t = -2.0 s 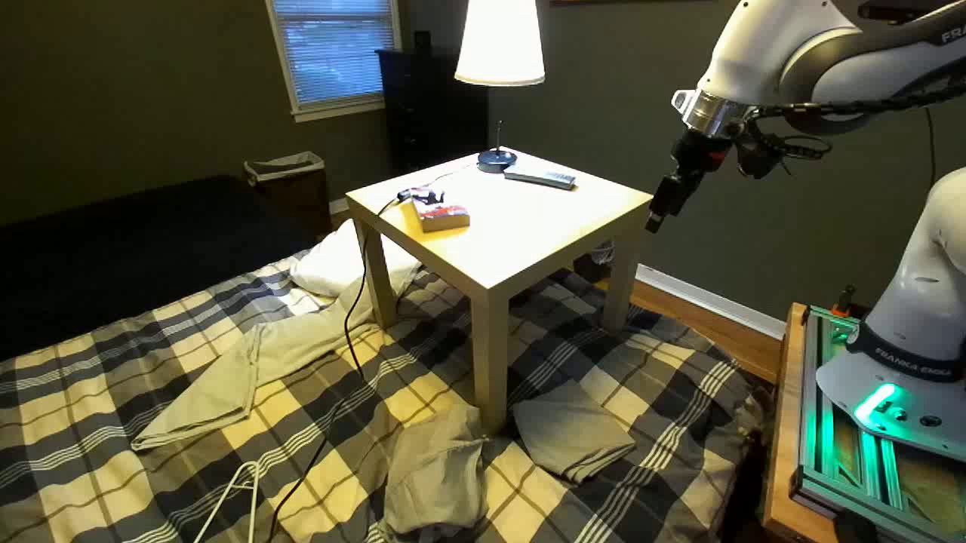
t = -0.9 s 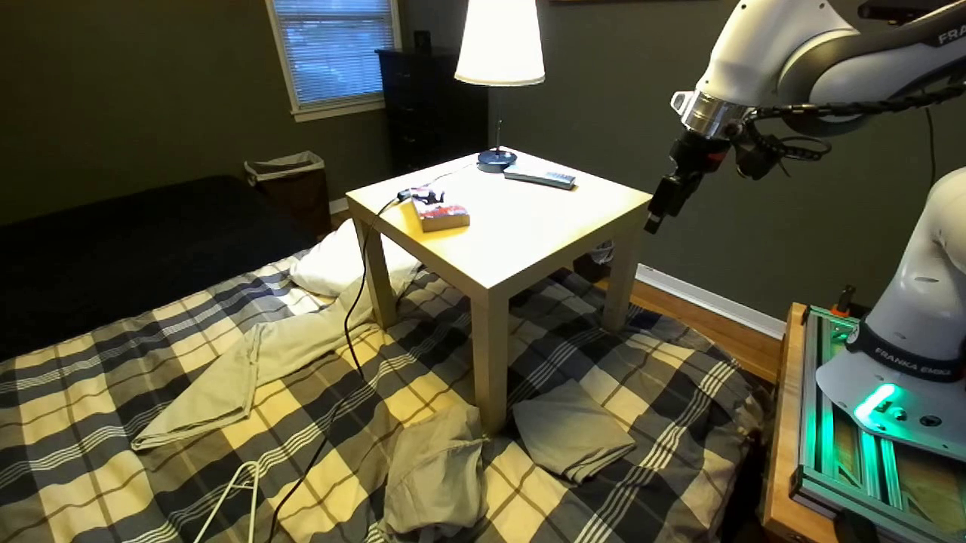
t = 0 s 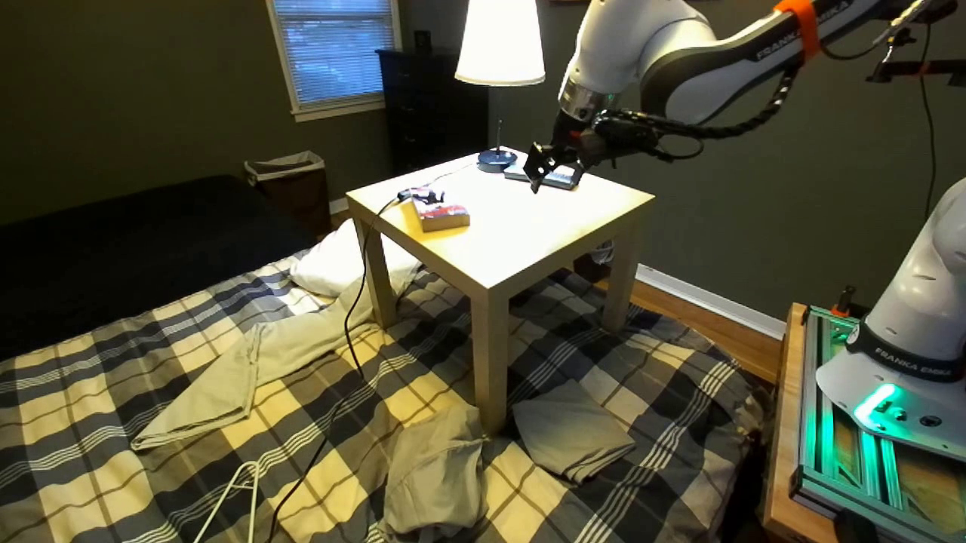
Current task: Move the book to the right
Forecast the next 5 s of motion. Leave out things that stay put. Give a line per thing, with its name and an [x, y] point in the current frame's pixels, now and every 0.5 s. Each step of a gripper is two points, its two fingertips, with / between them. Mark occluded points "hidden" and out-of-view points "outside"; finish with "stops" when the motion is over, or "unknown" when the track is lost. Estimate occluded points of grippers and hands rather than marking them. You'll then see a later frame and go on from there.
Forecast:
paperback book: [438, 210] [438, 210] [438, 210] [438, 210] [438, 210] [438, 215] [439, 224] [439, 234] stops
gripper: [571, 181]/[534, 190] [521, 192]/[480, 198] [485, 199]/[445, 200] [472, 191]/[434, 189] [459, 196]/[421, 194] [458, 198]/[420, 200] [462, 210]/[422, 217] [460, 221]/[419, 230] [461, 222]/[420, 231] [461, 217]/[419, 225] [460, 205]/[415, 215]

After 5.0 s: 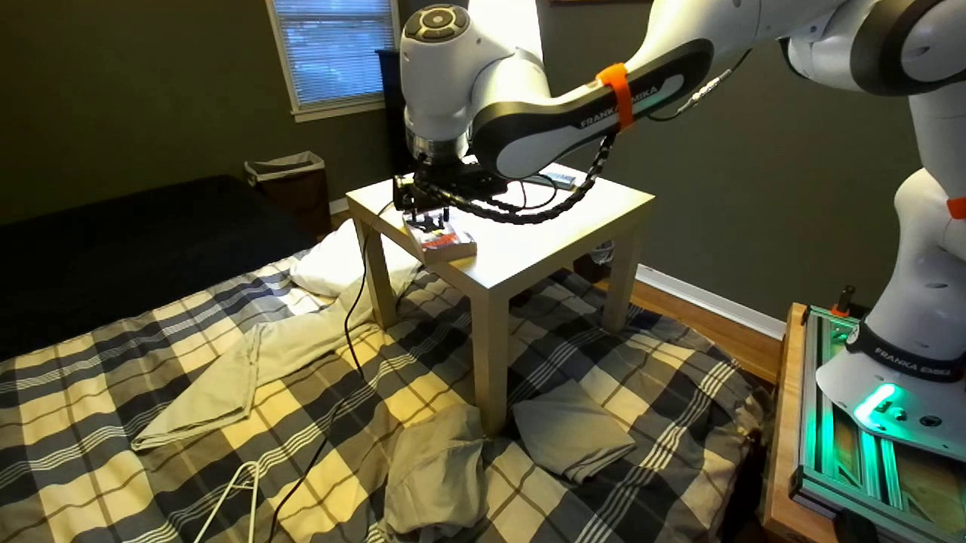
gripper: [460, 205]/[415, 215] [452, 209]/[408, 234] [444, 208]/[410, 246] [442, 209]/[407, 246] [432, 206]/[402, 248] [429, 212]/[405, 255] [426, 223]/[409, 265] [432, 225]/[421, 264] [431, 227]/[425, 257] [428, 238]/[426, 250] [424, 219]/[420, 232]

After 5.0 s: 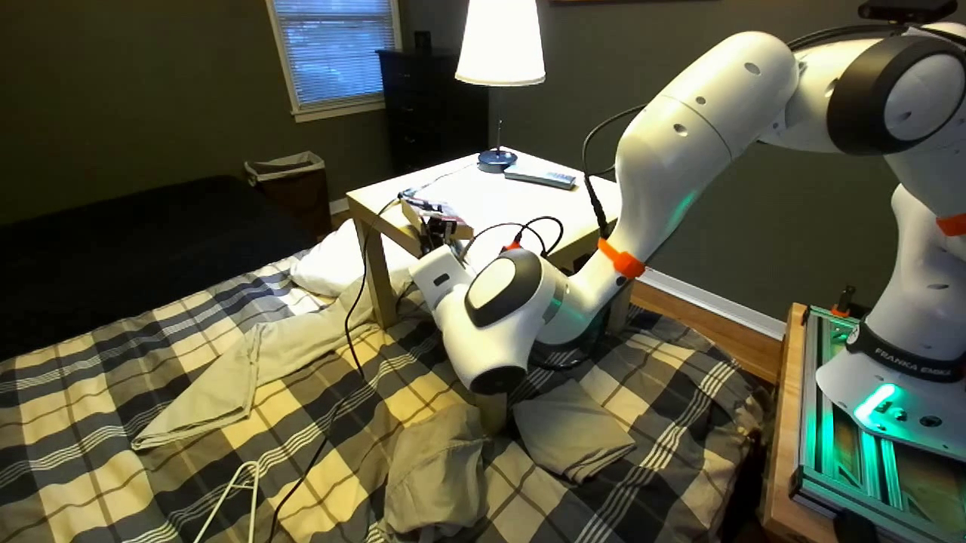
paperback book: [436, 219] hidden hidden hidden [472, 181] [476, 179] [480, 178] [481, 176] [485, 171] [492, 173] [500, 176]
gripper: [424, 219]/[420, 232] [443, 168]/[436, 181] [467, 147]/[456, 156] [479, 148]/[466, 152] [483, 145]/[470, 145] [500, 146]/[488, 144] [513, 156]/[502, 154] [513, 156]/[502, 153] [511, 141]/[501, 136] [526, 155]/[517, 148] [537, 161]/[528, 153]

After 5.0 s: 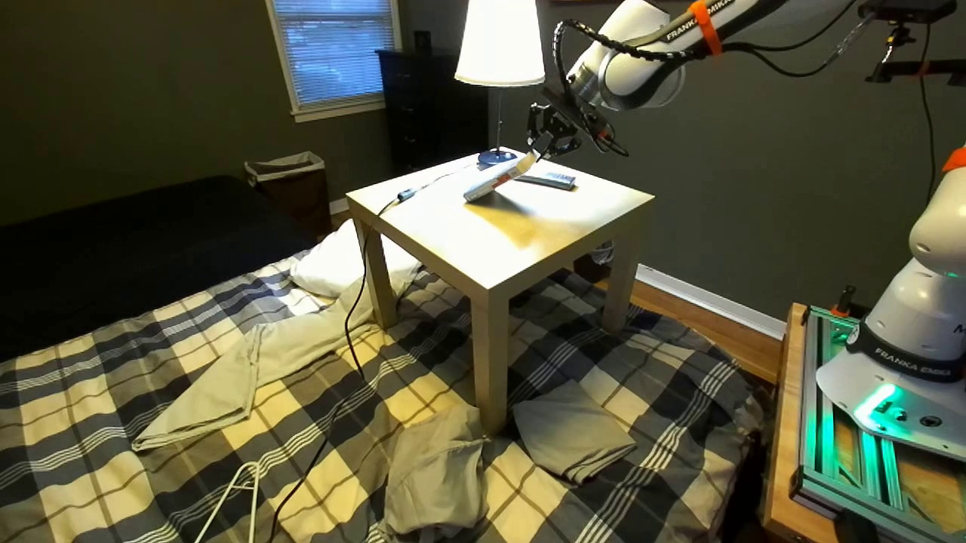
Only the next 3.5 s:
paperback book: [500, 176] [524, 179] [548, 181] [548, 191] [544, 202] stops
gripper: [537, 161]/[528, 153] [570, 158]/[561, 152] [587, 164]/[577, 160] [602, 174]/[582, 168] [612, 172]/[577, 163] [595, 144]/[561, 142] [587, 117]/[558, 125] [584, 107]/[560, 119]

